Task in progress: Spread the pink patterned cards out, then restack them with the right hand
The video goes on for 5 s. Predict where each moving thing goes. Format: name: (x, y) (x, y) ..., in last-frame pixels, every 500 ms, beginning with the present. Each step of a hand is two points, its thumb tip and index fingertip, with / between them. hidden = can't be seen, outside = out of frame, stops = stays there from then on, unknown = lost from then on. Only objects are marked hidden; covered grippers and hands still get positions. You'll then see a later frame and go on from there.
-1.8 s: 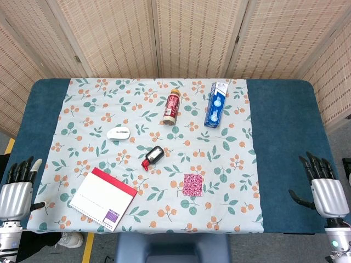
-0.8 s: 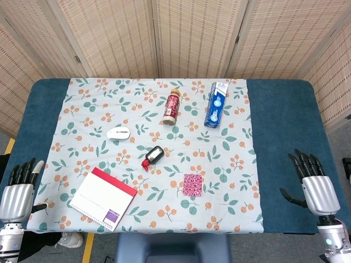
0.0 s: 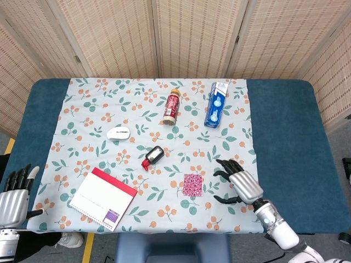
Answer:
pink patterned card: (195, 185) (195, 185) (195, 185) (199, 184) (217, 182) (224, 182) (224, 182) (224, 182) (225, 183) (226, 183) (228, 183)
pink patterned card: (192, 185) (192, 185) (192, 185) (196, 184) (202, 182) (203, 182) (203, 182) (207, 181) (210, 181) stops
right robot hand: (214, 196)/(213, 175) (200, 203)/(198, 183) (192, 203)/(190, 184) (194, 202)/(193, 183) (210, 200)/(210, 182) (211, 201)/(211, 183) (201, 201)/(200, 183) (203, 200)/(203, 182) (211, 200)/(212, 183) (220, 201)/(221, 184) (224, 202)/(225, 185)

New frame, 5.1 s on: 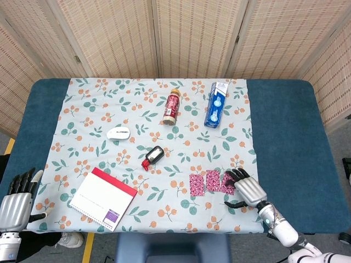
pink patterned card: (228, 184) (236, 182) stops
pink patterned card: (196, 185) (196, 185) (196, 185) (196, 185) (196, 185) (196, 185) (196, 185) (199, 184) (207, 180) (218, 175) (226, 178)
right robot hand: (224, 202)/(225, 185) (233, 198)/(235, 181) (221, 197)/(221, 177) (208, 196)/(207, 174) (198, 196)/(195, 172) (196, 197)/(193, 172) (195, 197)/(193, 173) (198, 195)/(194, 172) (207, 191)/(203, 168) (216, 186)/(216, 163) (224, 189)/(224, 166)

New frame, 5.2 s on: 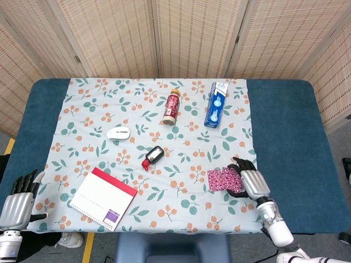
pink patterned card: (229, 179) (237, 182) (236, 181) (236, 180) (235, 181) (235, 181) (235, 181) hidden hidden hidden (235, 181)
right robot hand: (227, 190)/(228, 167) (237, 194)/(239, 175) (234, 191)/(237, 171) (233, 191)/(236, 168) (233, 192)/(235, 168) (224, 189)/(224, 164) (214, 192)/(212, 166) (213, 193)/(211, 168) (213, 192)/(211, 169) (213, 192)/(212, 170) (218, 189)/(219, 169)

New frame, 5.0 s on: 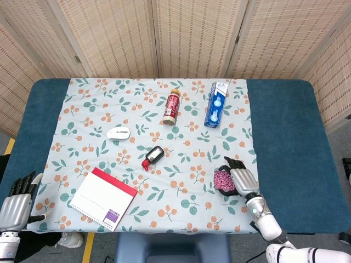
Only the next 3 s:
pink patterned card: (222, 180) (235, 182) stops
left robot hand: (52, 210)/(42, 174) (53, 211)/(44, 174) (52, 212)/(43, 175) (53, 212)/(43, 175) (52, 212)/(43, 175) (51, 209)/(41, 173) (50, 204)/(38, 165)
right robot hand: (218, 189)/(219, 169) (233, 191)/(235, 173) (231, 191)/(233, 170) (232, 191)/(234, 169) (233, 192)/(235, 168) (239, 187)/(242, 160) (270, 186)/(275, 156)

